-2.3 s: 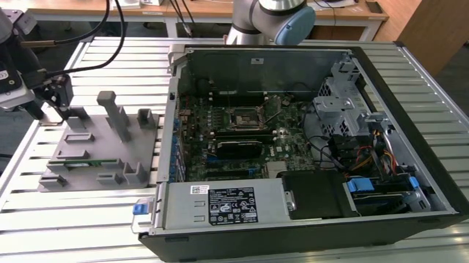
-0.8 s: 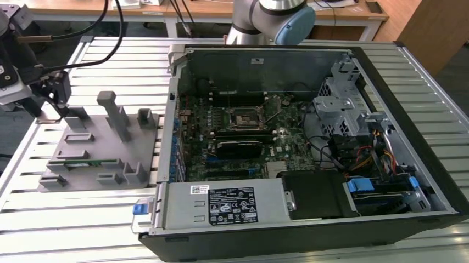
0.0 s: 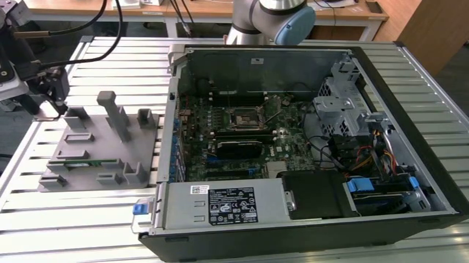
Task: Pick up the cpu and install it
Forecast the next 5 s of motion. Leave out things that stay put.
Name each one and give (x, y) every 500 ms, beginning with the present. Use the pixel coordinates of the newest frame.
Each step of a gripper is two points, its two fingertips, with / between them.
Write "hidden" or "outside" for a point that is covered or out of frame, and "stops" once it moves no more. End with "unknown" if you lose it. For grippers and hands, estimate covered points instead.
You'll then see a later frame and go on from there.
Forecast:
square silver CPU: (48, 111) (46, 109) (45, 107) (43, 105) (41, 103) (39, 99) (36, 96) (34, 92) (31, 87) (28, 83) (24, 79)
gripper: (66, 115)/(42, 115) (64, 113)/(41, 113) (63, 111)/(39, 111) (62, 110)/(38, 109) (60, 107)/(36, 107) (58, 104)/(34, 104) (56, 101)/(31, 101) (54, 97)/(29, 97) (52, 93)/(26, 92) (49, 88)/(23, 88) (47, 84)/(20, 84)

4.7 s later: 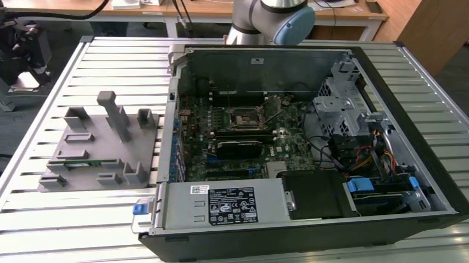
square silver CPU: (26, 81) (23, 77) (20, 73) (18, 69) (20, 68) (23, 68) (28, 68) (31, 68) (34, 68) (37, 68) (40, 68)
gripper: (48, 87)/(22, 86) (46, 82)/(19, 82) (44, 77)/(16, 77) (42, 74)/(14, 73) (43, 73)/(15, 73) (47, 73)/(20, 73) (51, 73)/(24, 73) (54, 73)/(27, 73) (58, 73)/(31, 73) (60, 73)/(33, 73) (62, 73)/(35, 73)

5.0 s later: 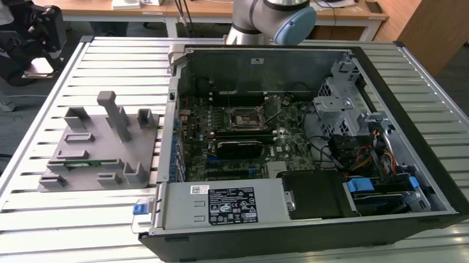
square silver CPU: (40, 68) (42, 68) (44, 68) (45, 68) (48, 68) (50, 68) (52, 68) (55, 68) (57, 67) (59, 67) (61, 67)
gripper: (62, 73)/(35, 73) (64, 73)/(37, 73) (65, 73)/(38, 73) (67, 73)/(39, 72) (69, 73)/(42, 72) (71, 73)/(44, 72) (73, 73)/(47, 72) (76, 73)/(49, 72) (78, 73)/(51, 72) stops

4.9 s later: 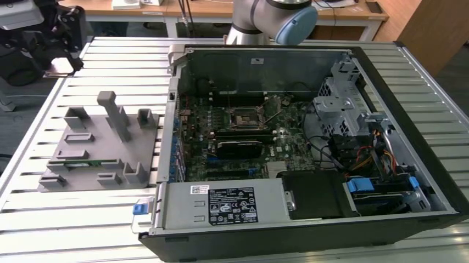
square silver CPU: (61, 67) (63, 67) (65, 67) (67, 67) (70, 67) (73, 67) (77, 67) (80, 67) (83, 67) (86, 67) (89, 67)
gripper: (81, 73)/(55, 72) (83, 73)/(56, 72) (85, 73)/(58, 72) (87, 73)/(60, 72) (89, 73)/(63, 72) (93, 73)/(66, 72) (96, 73)/(70, 72) (100, 73)/(73, 72) (102, 73)/(76, 72) (105, 73)/(79, 72) (108, 73)/(82, 72)

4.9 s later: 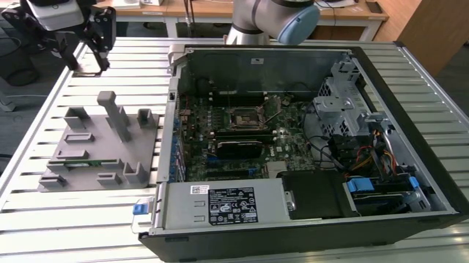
square silver CPU: (88, 67) (91, 67) (94, 67) (97, 67) (101, 67) (104, 67) (108, 67) (111, 67) (113, 67) (116, 67) (119, 67)
gripper: (107, 73)/(81, 72) (110, 73)/(84, 72) (113, 73)/(87, 72) (116, 72)/(90, 72) (120, 72)/(94, 72) (123, 72)/(97, 72) (126, 72)/(100, 72) (129, 72)/(103, 72) (131, 72)/(106, 72) (134, 72)/(108, 72) (137, 72)/(111, 72)

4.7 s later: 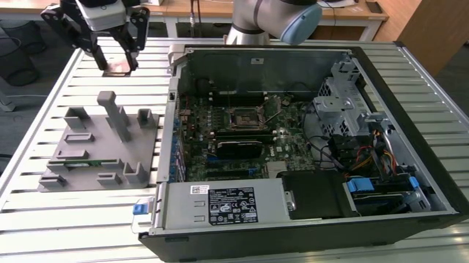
square silver CPU: (117, 67) (120, 67) (123, 67) (125, 67) (128, 67) (131, 67) (135, 67) (138, 67) (141, 67) (144, 67) (150, 67)
gripper: (135, 72)/(110, 72) (138, 72)/(112, 72) (141, 72)/(115, 72) (143, 72)/(118, 72) (146, 72)/(121, 72) (149, 72)/(124, 72) (152, 72)/(127, 72) (155, 72)/(130, 72) (158, 72)/(133, 72) (162, 72)/(137, 72) (167, 72)/(142, 72)

